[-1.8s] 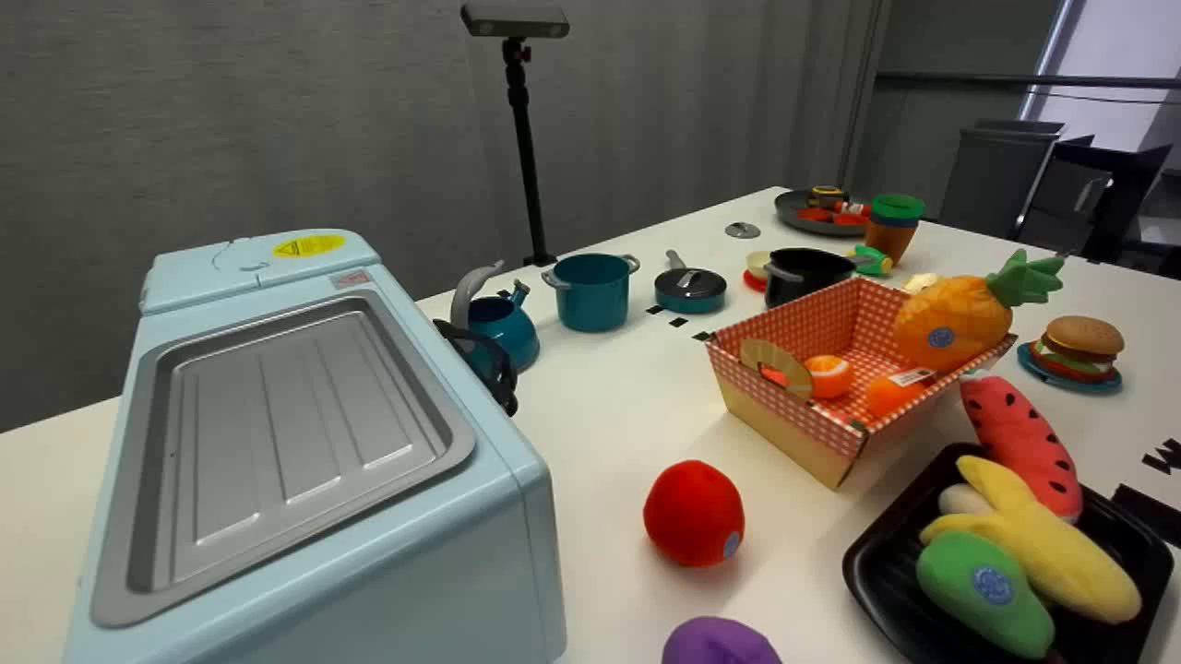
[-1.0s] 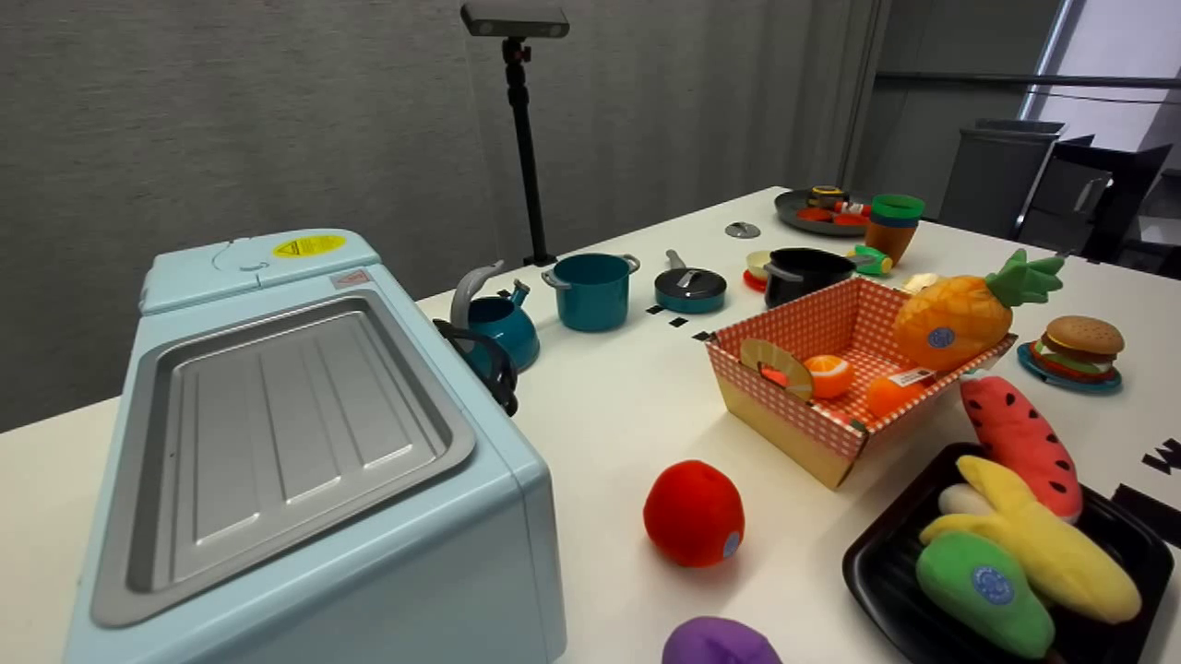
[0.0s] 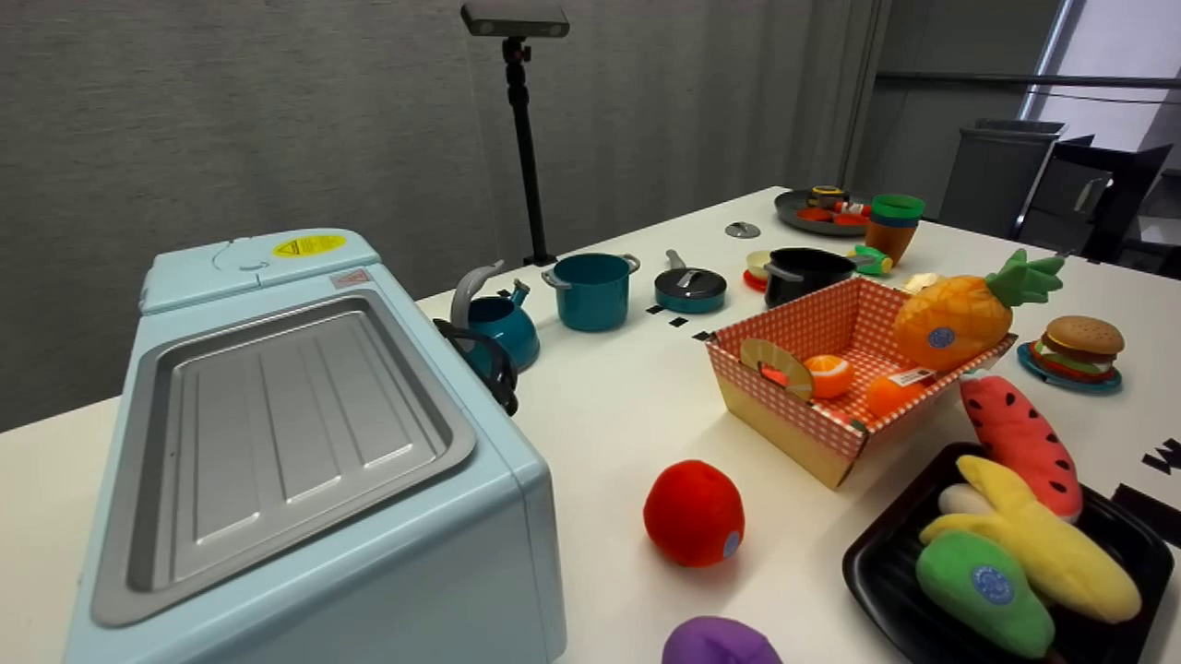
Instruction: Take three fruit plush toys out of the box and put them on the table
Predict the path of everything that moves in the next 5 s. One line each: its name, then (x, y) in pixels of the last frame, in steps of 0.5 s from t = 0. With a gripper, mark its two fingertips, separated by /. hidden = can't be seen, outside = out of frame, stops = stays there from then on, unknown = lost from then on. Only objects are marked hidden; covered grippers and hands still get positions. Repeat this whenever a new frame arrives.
gripper: outside outside (1082, 203)/(1061, 237) (1073, 211)/(1052, 245) (1071, 214)/(1049, 248) (1006, 239)/(984, 273) (925, 269)/(908, 303) (878, 309)/(865, 346) (846, 342)/(837, 384) (829, 367)/(821, 402) (819, 373)/(815, 389)

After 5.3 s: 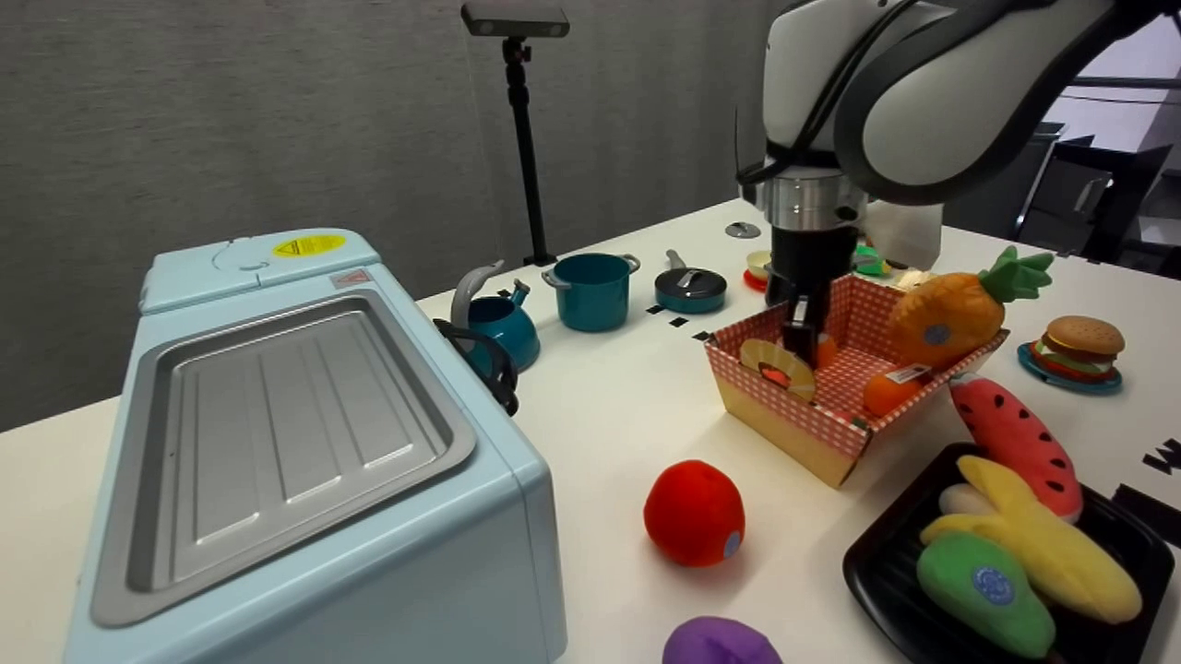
orange half plush: (808, 349) (775, 311) (757, 346) (746, 417) (709, 447) (713, 453) stops
gripper: (807, 360)/(803, 372) (780, 315)/(776, 327) (740, 341)/(738, 355) (752, 384)/(748, 424) (762, 372)/(755, 437) (754, 340)/(742, 398) (762, 283)/(742, 329) (799, 246)/(766, 277) (853, 276)/(805, 300) (852, 309)/(799, 329) (817, 344)/(764, 364)

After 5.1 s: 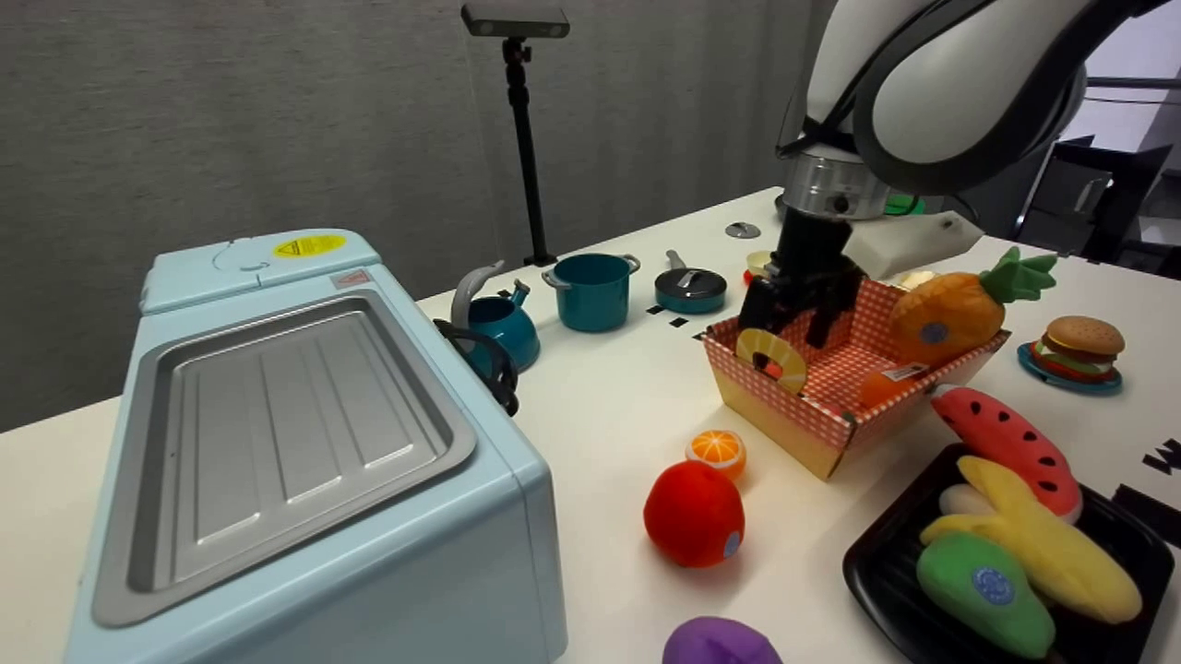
strawberry plush: (766, 373) (762, 373) (758, 374) (756, 370) (742, 335) (719, 301) (697, 352) (626, 426) (511, 416) (501, 415) (495, 413)
gripper: (811, 345)/(759, 365) (788, 360)/(736, 380) (778, 381)/(749, 393) (768, 385)/(759, 389) (739, 350)/(731, 353) (698, 291)/(691, 296) (693, 331)/(678, 348) (718, 318)/(687, 362) (748, 271)/(716, 314) (824, 236)/(797, 280) (900, 235)/(879, 283)

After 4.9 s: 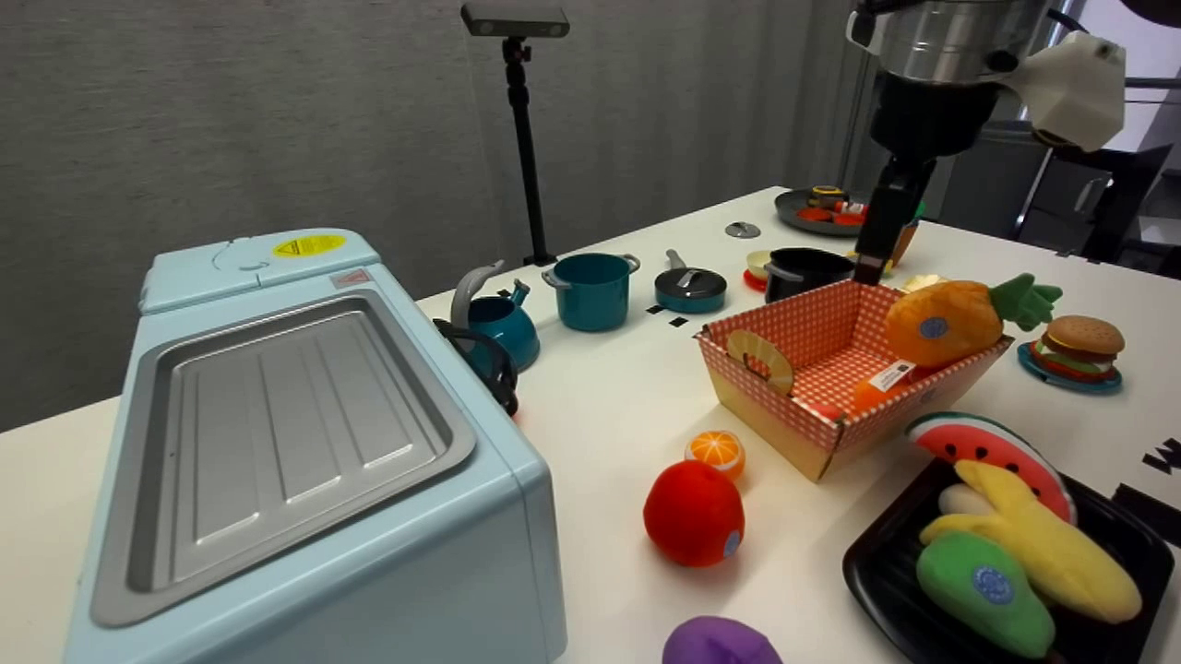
orange half plush: (714, 457) (714, 457) (714, 457) (714, 457) (714, 457) (714, 457) (714, 457) (718, 456) (730, 454) (739, 456) (742, 456)
pineapple plush: (963, 319) (963, 319) (963, 319) (955, 327) (932, 314) (831, 274) (736, 281) (679, 351) (664, 417) stops
gripper: (887, 232)/(865, 280) (935, 253)/(916, 301) (976, 278)/(957, 327) (975, 314)/(959, 344) (946, 316)/(942, 323) (847, 279)/(844, 284) (754, 275)/(752, 282) (691, 339)/(689, 351) (682, 325)/(674, 369) (701, 272)/(688, 321) (783, 236)/(764, 279)

